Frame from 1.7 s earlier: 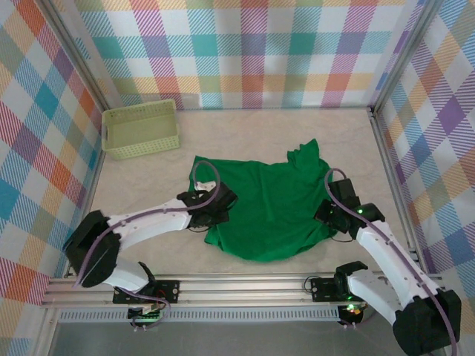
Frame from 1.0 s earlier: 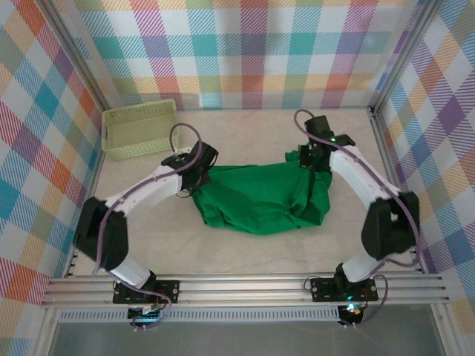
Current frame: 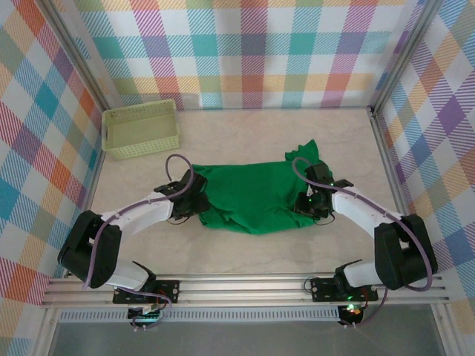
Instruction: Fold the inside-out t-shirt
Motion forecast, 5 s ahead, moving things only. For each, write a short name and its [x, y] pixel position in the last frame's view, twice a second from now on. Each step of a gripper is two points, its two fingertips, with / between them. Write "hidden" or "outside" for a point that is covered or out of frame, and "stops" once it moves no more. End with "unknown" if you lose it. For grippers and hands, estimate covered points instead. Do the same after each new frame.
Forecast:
robot's left gripper: [185, 210]/[203, 204] [197, 205]/[208, 202] [197, 204]/[198, 204] [174, 198]/[175, 198] [178, 198]/[179, 198] [178, 197]/[179, 197] [176, 195]/[177, 195] [166, 192]/[167, 191] [177, 193]/[178, 193] stops
robot's right gripper: [298, 210]/[305, 211] [303, 202]/[304, 203] [316, 192]/[316, 192] [321, 185]/[322, 185] [298, 173]/[308, 174] [294, 190]/[302, 190] [305, 179]/[306, 179] [325, 172]/[325, 173] [307, 179]/[315, 182] [299, 172]/[307, 173] [299, 184]/[308, 183]

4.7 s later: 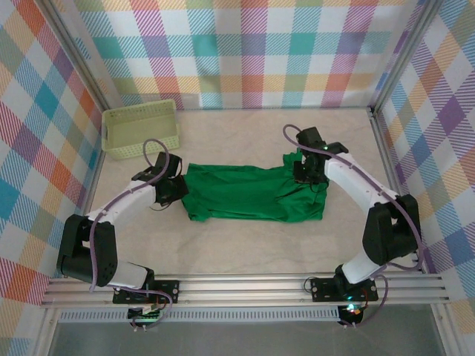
robot's left gripper: [178, 193]/[179, 193] [178, 194]/[179, 194] [178, 194]/[179, 194] [178, 194]/[178, 194] [181, 193]/[182, 193] [183, 185]/[183, 185] [191, 190]/[192, 190] [192, 192]/[192, 192] [193, 193]/[193, 192] [193, 189]/[193, 189] [170, 164]/[171, 164]
robot's right gripper: [299, 178]/[306, 179] [299, 186]/[309, 185] [299, 187]/[309, 186] [301, 189]/[306, 188] [306, 181]/[307, 181] [301, 186]/[302, 186] [283, 193]/[285, 193] [279, 191]/[289, 191] [282, 198]/[292, 196] [290, 190]/[291, 190] [329, 160]/[329, 160]

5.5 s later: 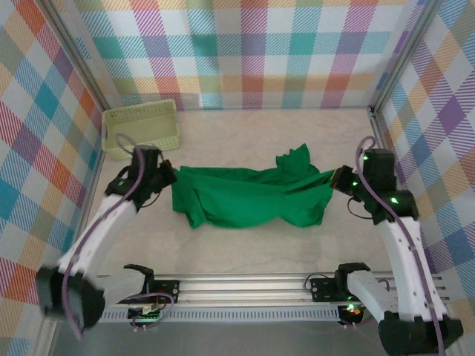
green t-shirt: [255, 192] [258, 183] [260, 180] [259, 183] stops
robot's left gripper: [168, 172]/[168, 172] [175, 154]/[175, 153] [181, 168]/[182, 168] [204, 180]/[223, 177] [238, 195]/[255, 192] [236, 197]/[254, 195] [236, 197]/[253, 195] [257, 196]/[274, 197] [275, 193]/[290, 197] [251, 194]/[267, 196] [213, 185]/[230, 183]
robot's right gripper: [336, 175]/[337, 175] [345, 144]/[346, 144] [327, 190]/[328, 190] [326, 202]/[337, 210] [302, 199]/[310, 200] [305, 194]/[311, 195] [310, 189]/[310, 189] [304, 189]/[305, 189] [309, 185]/[312, 185] [306, 175]/[316, 177] [299, 189]/[307, 191]

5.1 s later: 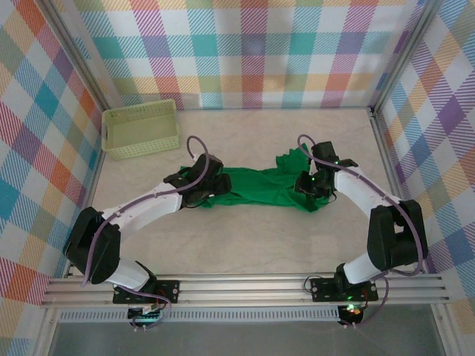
green t-shirt: [258, 183] [258, 183] [258, 183] [258, 183] [258, 183] [258, 181] [261, 167] [264, 154] [263, 155] [261, 156] [258, 167]
robot's left gripper: [208, 184]/[225, 182] [178, 179]/[194, 171] [178, 181]/[193, 174] [193, 175]/[208, 173] [187, 179]/[196, 179] [188, 181]/[189, 181] [172, 151]/[173, 151] [150, 133]/[150, 133] [168, 139]/[168, 139] [122, 117]/[123, 117] [131, 104]/[132, 104]
robot's right gripper: [298, 189]/[306, 191] [299, 188]/[306, 190] [298, 189]/[299, 189] [301, 185]/[302, 185] [303, 186]/[303, 186] [304, 187]/[304, 187] [316, 152]/[317, 153] [375, 123]/[376, 123] [343, 113]/[344, 113] [384, 98]/[385, 98] [389, 86]/[390, 86]

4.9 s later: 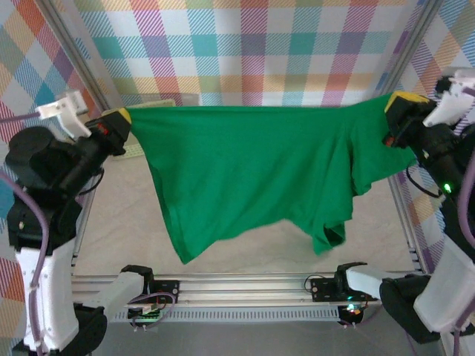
green t-shirt: [258, 169] [261, 152] [265, 135] [263, 143] [255, 180] [256, 189] [256, 189] [255, 189] [255, 189] [258, 189] [260, 189]
robot's left gripper: [125, 109]/[126, 109] [158, 95]/[159, 95] [144, 64]/[144, 63] [191, 187]/[192, 187] [178, 220]/[179, 220] [172, 205]/[183, 198] [190, 202]/[203, 196] [179, 203]/[196, 195] [191, 172]/[208, 165] [188, 189]/[205, 182] [193, 191]/[214, 186]
robot's right gripper: [395, 92]/[396, 92] [352, 71]/[353, 71] [363, 46]/[363, 46] [318, 187]/[319, 188] [322, 217]/[322, 218] [321, 188]/[335, 197] [311, 187]/[323, 196] [324, 190]/[335, 203] [311, 150]/[321, 158] [313, 154]/[324, 164] [324, 143]/[336, 151]

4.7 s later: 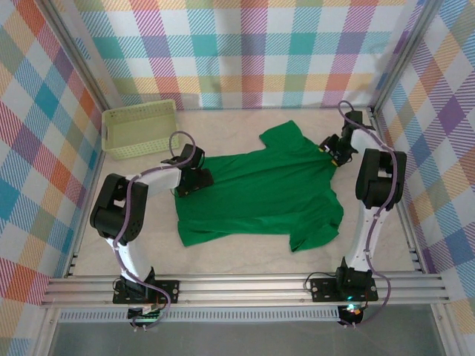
green t-shirt: [260, 189] [260, 189] [262, 189] [264, 189] [269, 192] [277, 198] [278, 202] stops
robot's left gripper: [188, 189]/[207, 182] [193, 191]/[216, 186] [190, 200]/[212, 194] [192, 187]/[217, 180] [192, 178]/[214, 171] [209, 195]/[231, 189] [198, 149]/[221, 142] [199, 165]/[215, 162] [203, 169]/[213, 167] [206, 171]/[210, 170] [206, 172]/[207, 172]
robot's right gripper: [323, 151]/[333, 161] [318, 150]/[329, 157] [318, 169]/[331, 178] [315, 155]/[331, 160] [294, 150]/[307, 155] [324, 168]/[337, 176] [325, 134]/[338, 142] [320, 136]/[333, 142] [309, 131]/[323, 135] [309, 139]/[320, 142] [315, 141]/[316, 141]

